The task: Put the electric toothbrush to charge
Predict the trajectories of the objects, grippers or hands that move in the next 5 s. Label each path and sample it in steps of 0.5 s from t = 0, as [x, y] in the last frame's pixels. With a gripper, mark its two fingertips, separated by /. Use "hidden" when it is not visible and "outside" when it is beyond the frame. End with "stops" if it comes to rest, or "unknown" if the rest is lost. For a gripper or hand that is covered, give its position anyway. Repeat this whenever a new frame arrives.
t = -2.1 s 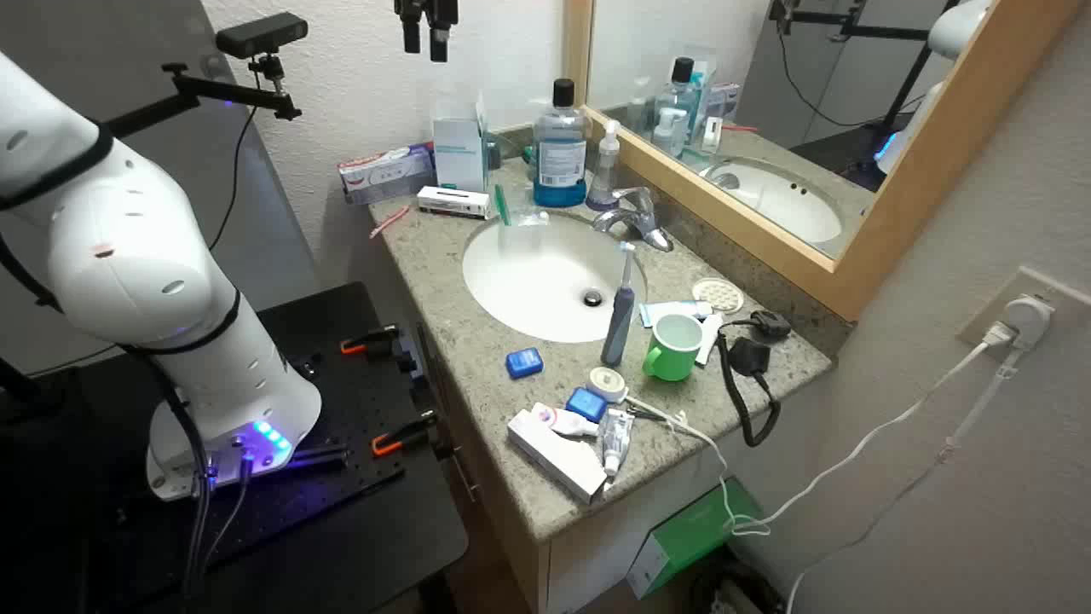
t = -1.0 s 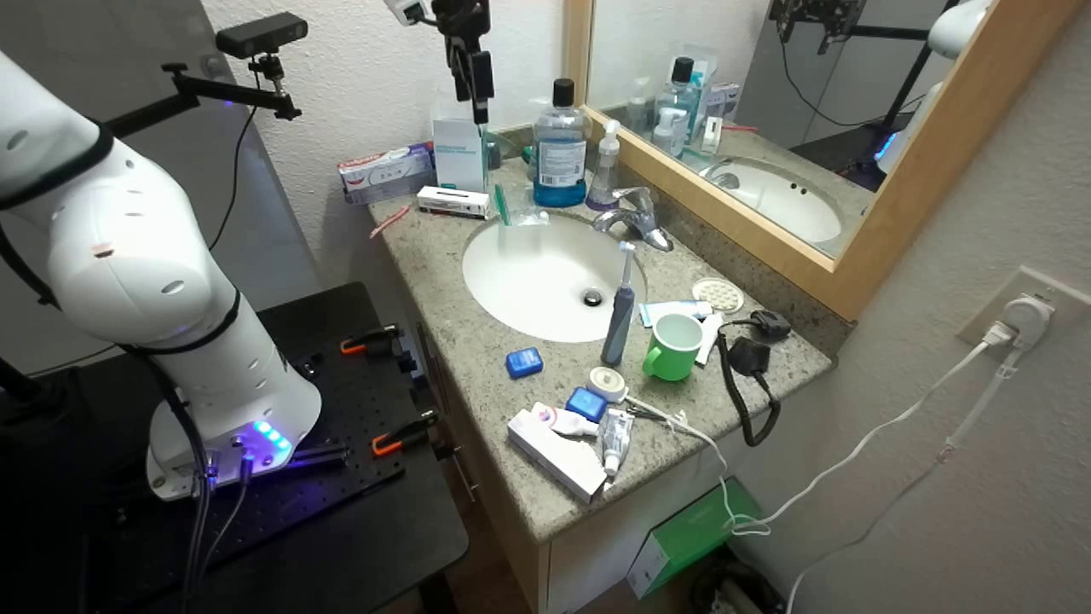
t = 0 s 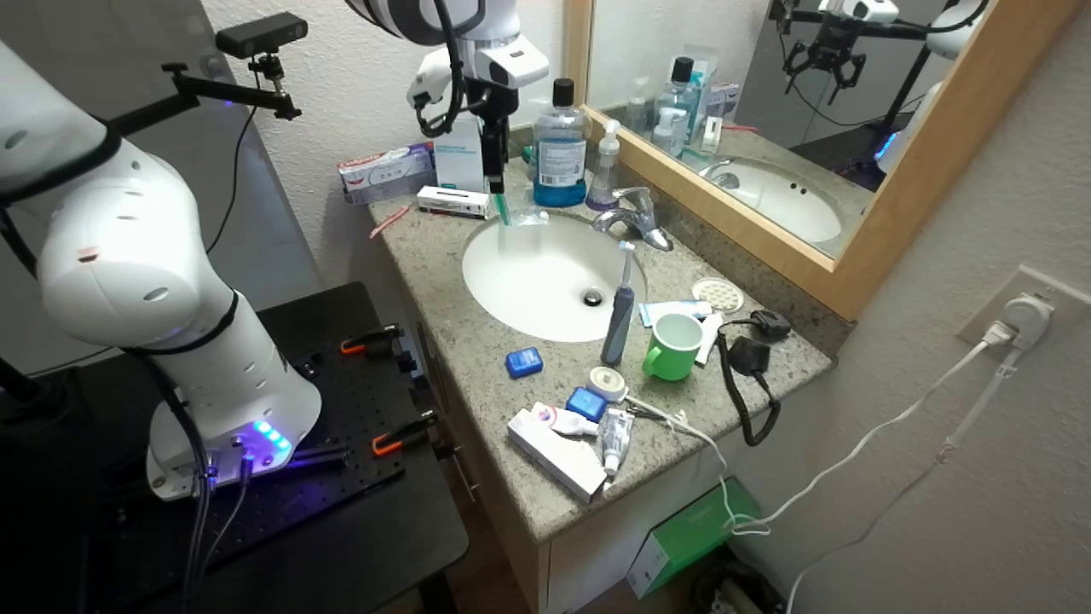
gripper: [500, 190]/[503, 162] [508, 203]/[517, 173] [515, 217]/[526, 186] [516, 218]/[527, 187] [537, 229]/[550, 195] [548, 257]/[564, 222] [561, 276]/[578, 242] [571, 288]/[589, 254] [579, 301]/[598, 266] [590, 305]/[609, 270] [602, 306]/[617, 273]

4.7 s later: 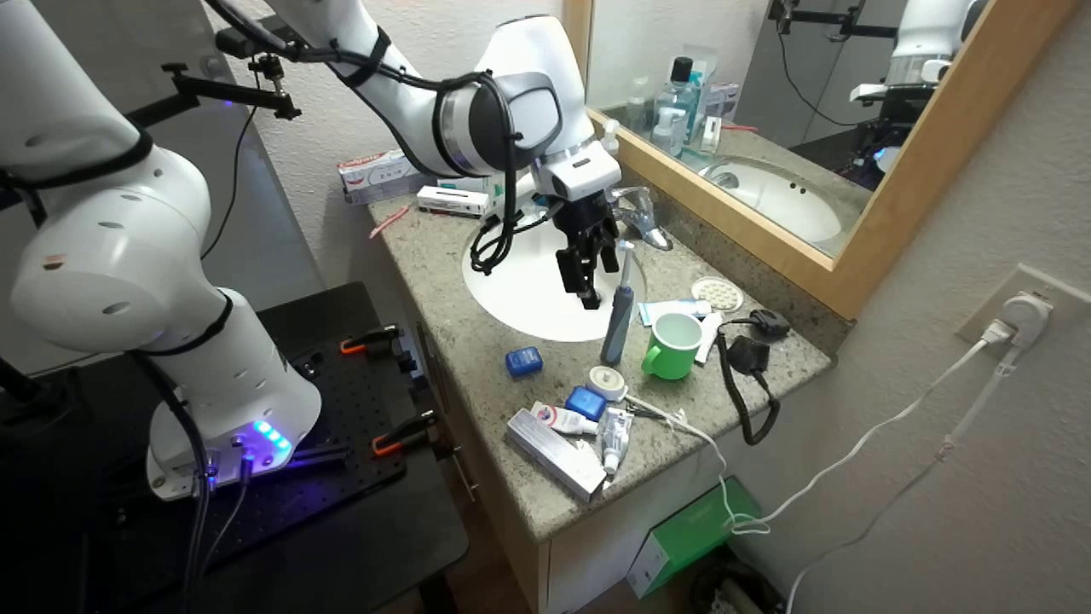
blue-grey electric toothbrush: [619, 314] [619, 314] [619, 314] [619, 314] [619, 314] [620, 312] [622, 311] [622, 310] [622, 310] [619, 299] [615, 292]
gripper: [595, 304]/[612, 270] [604, 309]/[618, 276] [611, 310]/[624, 277] [613, 310]/[624, 281] [617, 307]/[627, 275] [625, 303]/[631, 286] [629, 304]/[632, 294] [630, 306]/[633, 295] [630, 307]/[634, 297] [625, 296]/[630, 286] [623, 286]/[628, 275]

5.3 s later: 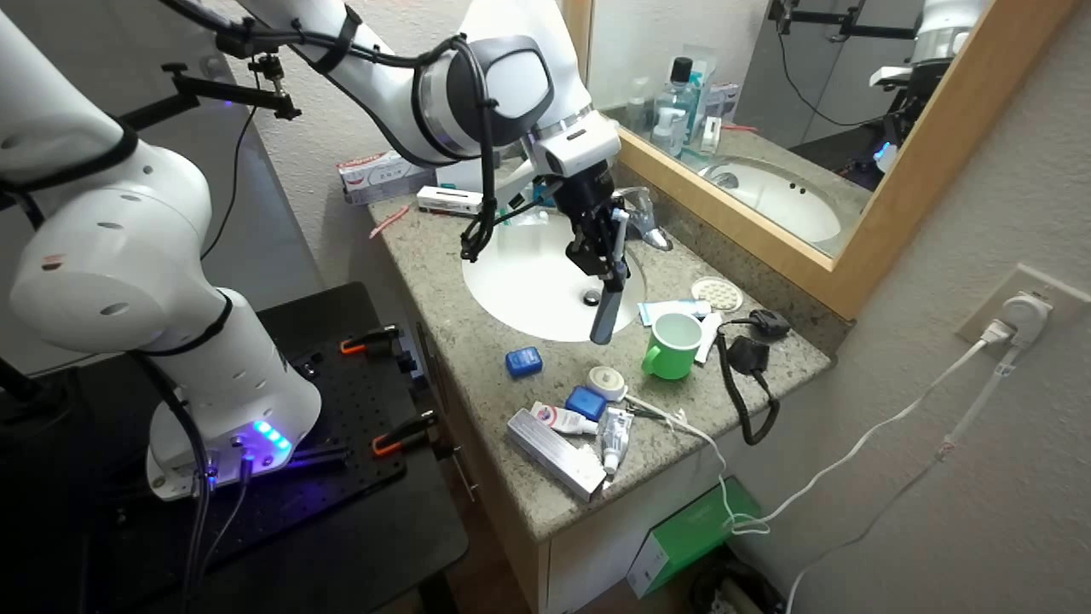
blue-grey electric toothbrush: [612, 288] [610, 293] [609, 298] [607, 304] [607, 305] [606, 309] [609, 309] [615, 314] [617, 321] stops
gripper: [618, 286]/[624, 275] [616, 294]/[624, 282] [614, 302]/[623, 289] [613, 307]/[622, 295] [612, 308]/[621, 296] [610, 312]/[619, 300] [615, 312]/[625, 300] [623, 312]/[633, 300] [622, 325]/[632, 313] stops

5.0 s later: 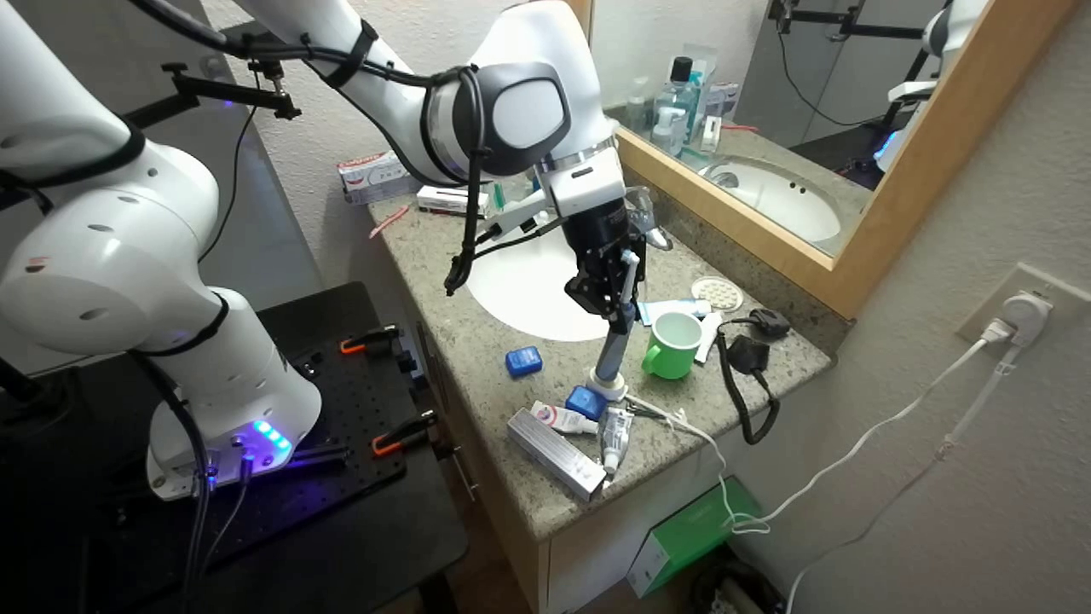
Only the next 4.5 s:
gripper: [623, 328]/[634, 317] [623, 327]/[633, 315] [627, 328]/[637, 316] [626, 330]/[636, 319] [625, 332]/[635, 321] [617, 336]/[641, 309] [600, 332]/[631, 296] [571, 317]/[598, 283] [529, 278]/[542, 249] [490, 242]/[484, 220]

